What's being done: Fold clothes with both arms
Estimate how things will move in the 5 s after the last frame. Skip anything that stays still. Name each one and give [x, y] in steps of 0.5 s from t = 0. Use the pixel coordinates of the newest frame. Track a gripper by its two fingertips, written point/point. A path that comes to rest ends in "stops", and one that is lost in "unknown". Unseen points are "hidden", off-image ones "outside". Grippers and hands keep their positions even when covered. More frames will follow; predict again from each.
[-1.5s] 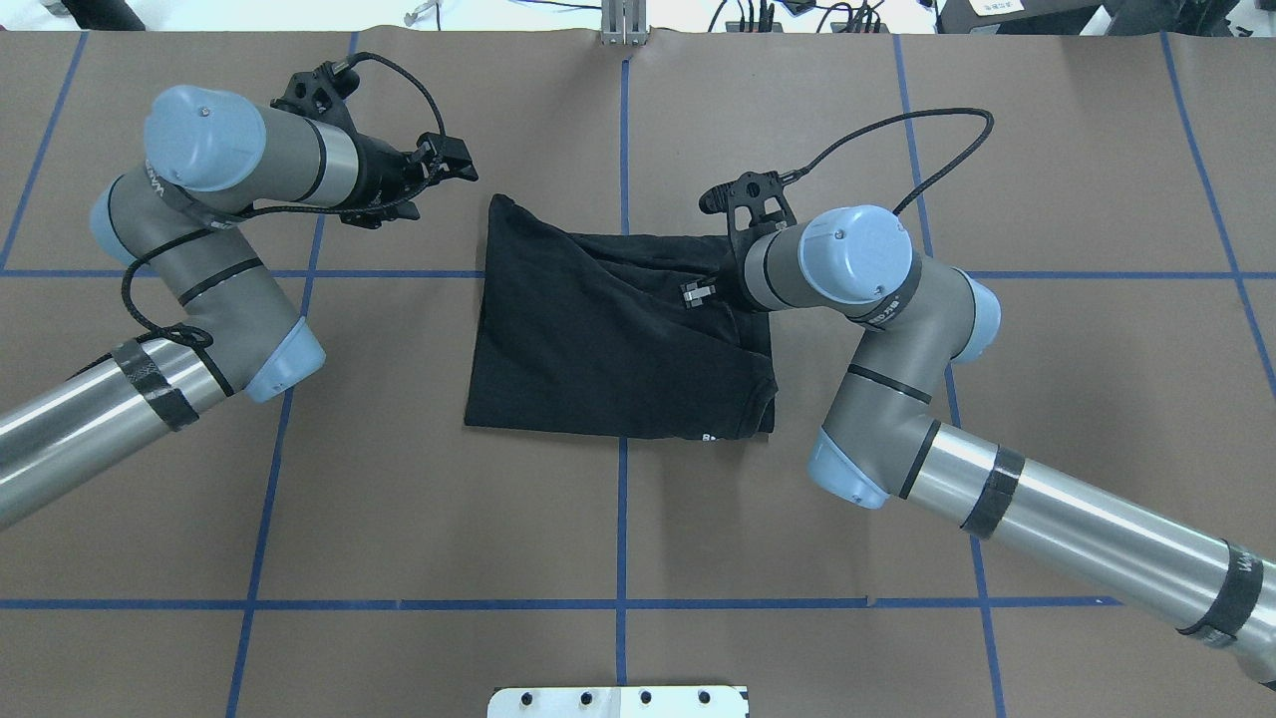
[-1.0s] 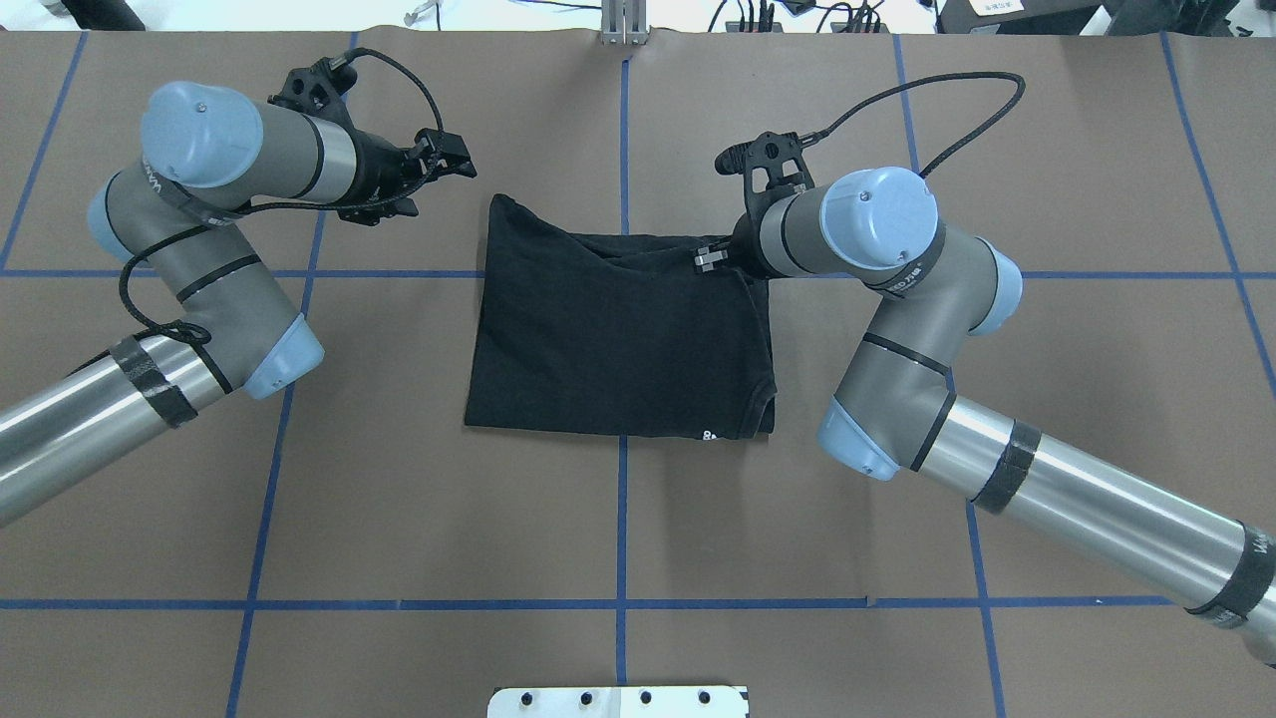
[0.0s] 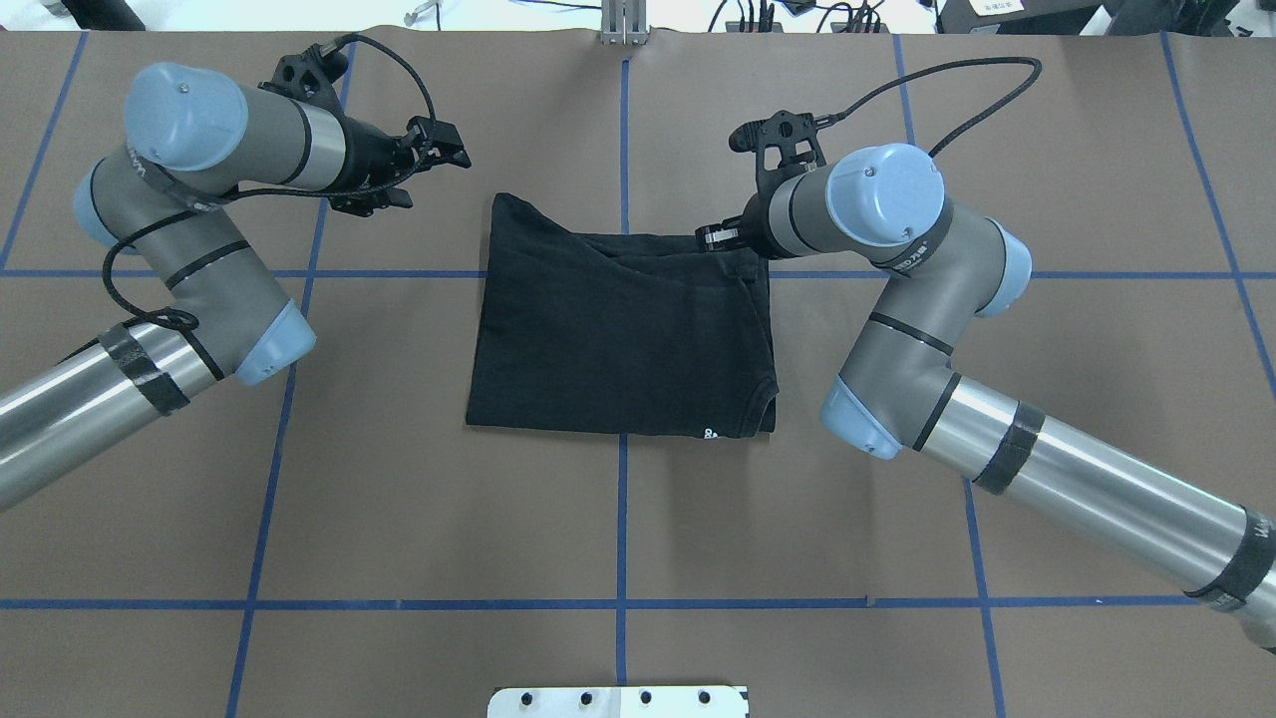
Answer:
robot's left gripper: [412, 197]/[466, 161] [353, 150]/[409, 117] [224, 96]/[292, 76] [95, 57]/[174, 56] [44, 63]/[126, 67] outside/[83, 79] outside/[2, 102] outside outside outside outside
robot's right gripper: [708, 239]/[742, 232] [740, 185]/[812, 179] [883, 132]/[962, 126] [1025, 144]/[1106, 139] [1154, 159]/[1240, 160] outside outside outside outside stops

